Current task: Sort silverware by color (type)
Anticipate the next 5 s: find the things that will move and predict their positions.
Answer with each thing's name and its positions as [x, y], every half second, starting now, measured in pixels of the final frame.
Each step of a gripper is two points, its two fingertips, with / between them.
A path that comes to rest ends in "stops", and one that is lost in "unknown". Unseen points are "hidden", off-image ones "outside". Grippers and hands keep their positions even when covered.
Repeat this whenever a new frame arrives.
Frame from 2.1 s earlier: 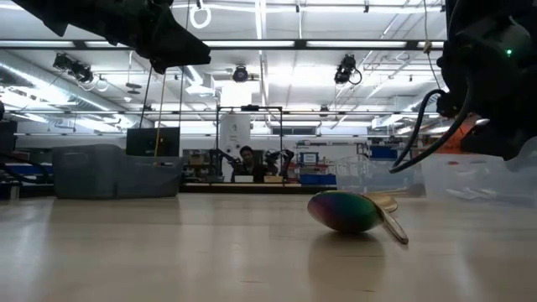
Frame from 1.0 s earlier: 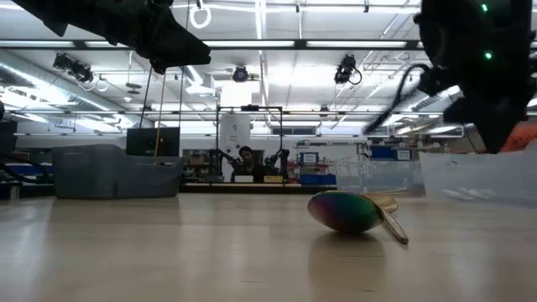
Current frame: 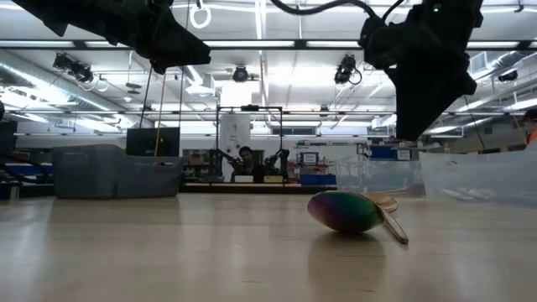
gold spoon: [387, 214] [387, 214] [387, 214] [387, 214] [387, 214] [387, 214] [388, 214] [392, 215] [396, 216] [404, 216] [420, 216]
iridescent rainbow spoon: [345, 211] [345, 211] [345, 211] [345, 211] [345, 211] [345, 211] [345, 211] [347, 211] [348, 211] [351, 212] [356, 212]
robot's left gripper: [211, 60]/[211, 51] [211, 58]/[211, 50] [211, 59]/[211, 51] [211, 59]/[211, 51] [211, 63]/[212, 55] [210, 66]/[211, 58] [213, 62]/[214, 55] [209, 71]/[213, 68] [207, 74]/[212, 72] stops
robot's right gripper: [402, 138]/[410, 140] [390, 147]/[400, 153] [375, 139]/[385, 148] [344, 114]/[354, 128] [338, 113]/[348, 125] [351, 126]/[370, 141] [351, 150]/[373, 156] [369, 169]/[393, 172] [386, 216]/[411, 212] [402, 222]/[417, 220] [412, 223]/[414, 222]

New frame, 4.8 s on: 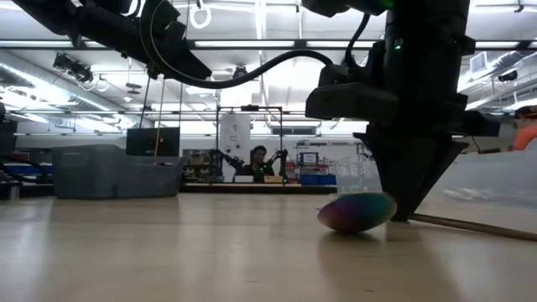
gold spoon: [416, 216] [426, 216] [451, 203] [441, 167] [430, 131] [427, 111] [425, 96] [424, 81] [418, 76] [413, 70] [406, 63]
robot's left gripper: [206, 77]/[211, 73] [206, 77]/[211, 73] [205, 79]/[211, 75] [204, 86]/[209, 82] stops
robot's right gripper: [410, 223]/[414, 222] [416, 218]/[418, 217] [441, 205]/[442, 204] [451, 195]/[452, 194] [418, 140]/[419, 140] [398, 95]/[399, 95] [399, 92]/[400, 93] [406, 85]/[407, 85] [407, 89]/[408, 89] [403, 69]/[403, 69] [397, 66]/[398, 66]

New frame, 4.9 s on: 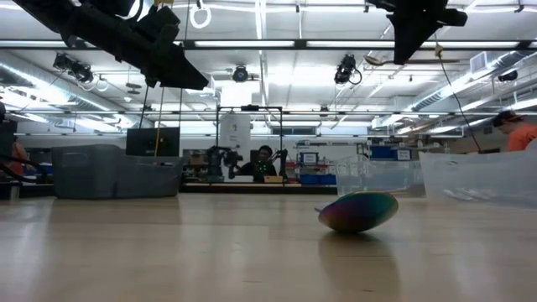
gold spoon: [408, 61] [394, 70] [353, 63] [302, 15] [292, 3] [294, 4] [293, 5] [293, 8] [287, 10] [297, 19] [311, 30]
robot's left gripper: [204, 87]/[208, 83] [204, 87]/[208, 84] [218, 50]/[218, 41] outside outside outside outside outside [293, 23]/[293, 21] [292, 30]/[293, 28] [315, 52]/[316, 51]
robot's right gripper: [399, 64]/[399, 64] [395, 74]/[396, 74] [352, 70]/[353, 70] [295, 1]/[296, 2] outside outside outside outside outside/[293, 1] outside/[304, 4] outside

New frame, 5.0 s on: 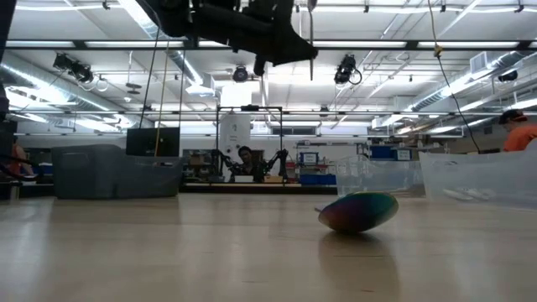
gold spoon: [311, 30] [326, 52] [340, 74] [341, 75] [340, 79] [340, 77] [346, 65] [349, 60] [348, 74] [357, 81] [365, 95]
robot's left gripper: [315, 52]/[316, 51] [328, 79]/[329, 78] [332, 95]/[333, 93] [333, 95]/[334, 94] [329, 106]/[330, 105] [326, 99]/[326, 98] [339, 80]/[340, 78] [345, 74]/[346, 72] [341, 94]/[342, 92] [349, 104]/[350, 102] [369, 110]/[371, 108]
robot's right gripper: outside outside outside outside [389, 36]/[394, 37] [371, 67]/[368, 62] [371, 55]/[365, 39] [362, 55]/[357, 40] [361, 54]/[363, 43] [381, 29]/[385, 25] [383, 9]/[387, 12]

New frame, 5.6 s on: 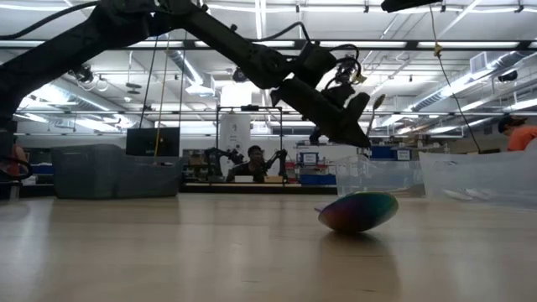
gold spoon: [373, 119] [376, 125] [379, 132] [381, 154] [382, 180] [382, 185] [382, 189] stops
robot's left gripper: [369, 141]/[370, 140] [367, 152]/[368, 152] [367, 163]/[369, 163] [375, 161]/[378, 160] [373, 163]/[376, 162] [371, 152]/[374, 150] [375, 122]/[377, 121] [351, 143]/[348, 144] [343, 147]/[338, 147] [344, 149]/[331, 150] [330, 137]/[317, 137]
robot's right gripper: [383, 8]/[387, 11] [383, 8]/[387, 11] [382, 8]/[386, 11] [383, 9]/[386, 11] [383, 9]/[386, 11] [383, 9]/[386, 12] [383, 9]/[386, 12] [381, 6]/[384, 10] [381, 5]/[383, 9] outside/[386, 1] outside/[391, 7]

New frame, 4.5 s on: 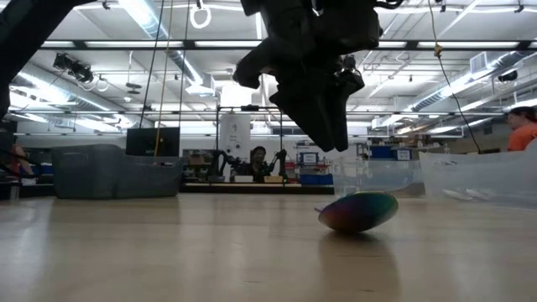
iridescent rainbow spoon: [357, 212] [357, 212] [357, 212] [357, 212] [357, 212] [357, 212] [355, 212] [347, 213] [340, 212] [337, 211] [319, 189]
robot's left gripper: [344, 149]/[331, 150] [330, 137]/[317, 137] [315, 140]/[299, 140] [317, 144]/[295, 144] [332, 166]/[304, 169] [344, 193]/[313, 199] [345, 210]/[313, 216] [309, 218]/[294, 220] [300, 219]/[297, 219] [294, 212]/[292, 213] [274, 205]/[272, 205]
robot's right gripper: outside/[386, 1] outside/[391, 7] outside/[401, 1] [434, 3]/[421, 26] [441, 24]/[431, 45] [442, 53]/[438, 65] [431, 57]/[430, 67] [431, 57]/[430, 67] [431, 57]/[429, 67] [429, 54]/[428, 65] [428, 51]/[426, 63]

